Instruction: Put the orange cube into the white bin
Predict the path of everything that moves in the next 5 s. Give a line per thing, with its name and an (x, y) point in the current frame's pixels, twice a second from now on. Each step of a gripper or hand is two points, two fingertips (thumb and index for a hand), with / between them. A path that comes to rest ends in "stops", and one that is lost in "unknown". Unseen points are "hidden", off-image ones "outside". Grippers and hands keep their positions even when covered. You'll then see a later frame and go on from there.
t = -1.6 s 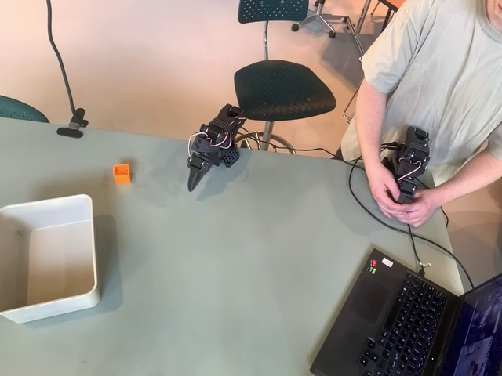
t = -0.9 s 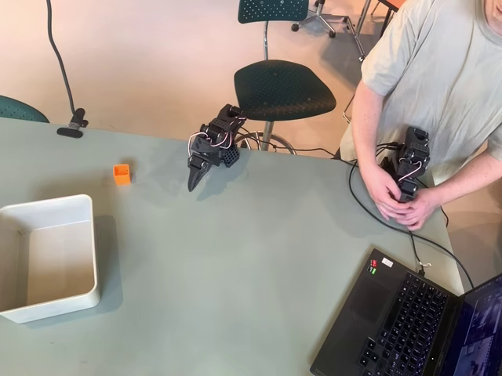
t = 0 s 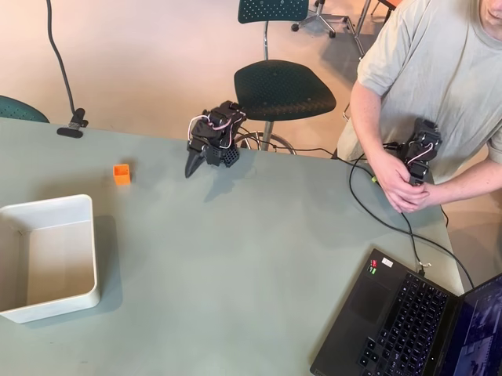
orange cube: (122, 174) (122, 174) (122, 174) (122, 174) (122, 174) (122, 174) (122, 174) (124, 175) (122, 173) (119, 170) (113, 168)
black robot gripper: (185, 176)/(187, 178) (158, 172)/(173, 174) (131, 168)/(158, 170) (104, 164)/(143, 166) (99, 169)/(140, 172) (98, 173)/(139, 177) (102, 176)/(140, 177) (110, 176)/(135, 176) (110, 175)/(131, 174) (108, 172)/(128, 172) (102, 170)/(122, 171)
hand on the left: (409, 179)/(425, 188) (381, 180)/(394, 190) (353, 180)/(363, 192) (325, 181)/(332, 194) (321, 188)/(328, 201) (320, 192)/(325, 205) (321, 191)/(326, 204) (321, 190)/(329, 204) (319, 187)/(329, 202) (318, 182)/(328, 199) (320, 178)/(331, 198)
hand on the right: (417, 186)/(401, 197) (395, 184)/(378, 196) (372, 181)/(355, 195) (350, 179)/(333, 194) (346, 186)/(327, 201) (344, 189)/(325, 205) (344, 189)/(325, 204) (342, 187)/(325, 203) stops

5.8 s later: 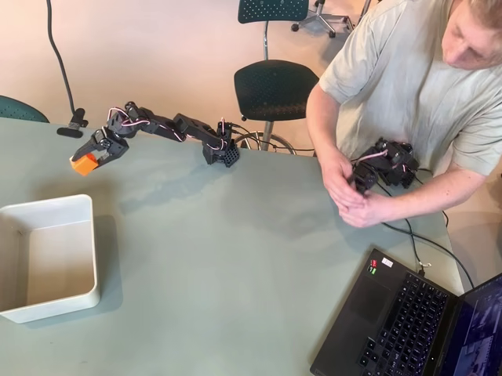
orange cube: (85, 164) (73, 197) (70, 198) (67, 207) (64, 222) (64, 228) stops
black robot gripper: (71, 160)/(93, 168) (62, 193)/(82, 202) (58, 192)/(75, 207) (59, 193)/(76, 216) (62, 197)/(83, 227) (60, 188)/(83, 222) (84, 190)/(95, 202) (110, 177)/(117, 180) (120, 174)/(126, 175) (128, 154)/(134, 157) (159, 146)/(165, 147)
hand on the left: (351, 177)/(365, 201) (344, 208)/(355, 229) (343, 214)/(348, 235) (344, 217)/(348, 238) (348, 219)/(353, 237) (366, 204)/(372, 229) (382, 189)/(388, 211) (394, 174)/(401, 195) (393, 175)/(398, 193) (404, 156)/(408, 175) (406, 156)/(412, 173)
hand on the right: (360, 196)/(340, 207) (353, 225)/(330, 237) (349, 235)/(340, 248) (352, 242)/(349, 253) (359, 248)/(356, 255) (362, 234)/(360, 242) (381, 208)/(366, 216) (397, 188)/(376, 198) (397, 186)/(376, 196) (407, 169)/(386, 177) (409, 166)/(392, 176)

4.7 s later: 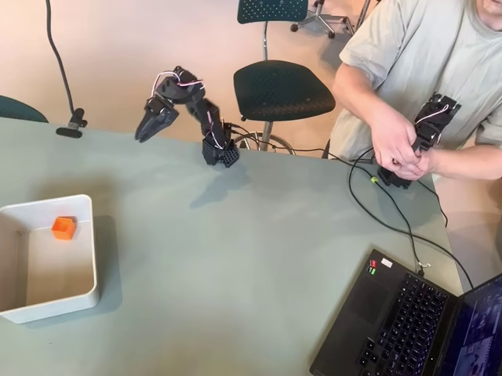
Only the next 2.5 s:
black robot gripper: (135, 139)/(140, 143) (163, 154)/(169, 155) (168, 174)/(173, 175) (170, 178)/(174, 180) stops
hand on the left: (414, 140)/(418, 161) (402, 163)/(408, 181) (391, 181)/(401, 199) (385, 181)/(393, 199) (381, 176)/(384, 194) (376, 172)/(376, 190)
hand on the right: (417, 155)/(395, 163) (406, 172)/(390, 182) (396, 189)/(382, 199) (393, 191)/(378, 202) (392, 189)/(376, 203) (391, 186)/(373, 203)

